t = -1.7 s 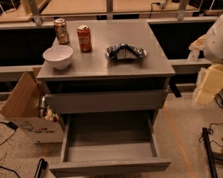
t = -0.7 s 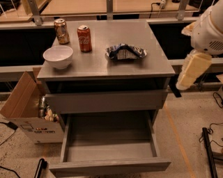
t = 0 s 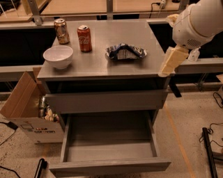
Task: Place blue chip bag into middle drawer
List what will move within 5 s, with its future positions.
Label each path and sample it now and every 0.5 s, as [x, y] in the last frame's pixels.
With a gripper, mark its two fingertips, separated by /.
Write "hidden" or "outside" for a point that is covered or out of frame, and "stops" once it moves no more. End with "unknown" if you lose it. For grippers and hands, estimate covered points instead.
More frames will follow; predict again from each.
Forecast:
blue chip bag: [126, 52] [126, 52] [126, 52] [126, 52] [126, 52] [126, 52] [124, 50] [120, 48] [114, 52] [117, 58] [126, 78]
robot gripper: [161, 75]/[166, 19] [156, 74]/[163, 20] [148, 71]/[156, 22] [137, 68]/[147, 24] [131, 63]/[139, 33] [128, 56]/[134, 40] [129, 46]/[131, 41] [127, 43]/[129, 37] [121, 48]/[124, 40] [124, 54]/[127, 47] [134, 76]/[137, 70]

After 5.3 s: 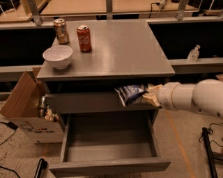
blue chip bag: [134, 95] [136, 104] [134, 110] [128, 120] [123, 127] [122, 127] [129, 147] stops
robot gripper: [143, 96]/[147, 90] [144, 103]/[148, 98] [141, 108]/[145, 103] [133, 119]/[137, 114] [127, 126]/[131, 121] [126, 126]/[130, 122] [123, 129]/[131, 121] [126, 133]/[136, 112] [126, 135]/[138, 109] [126, 133]/[138, 109] [122, 131]/[130, 115]

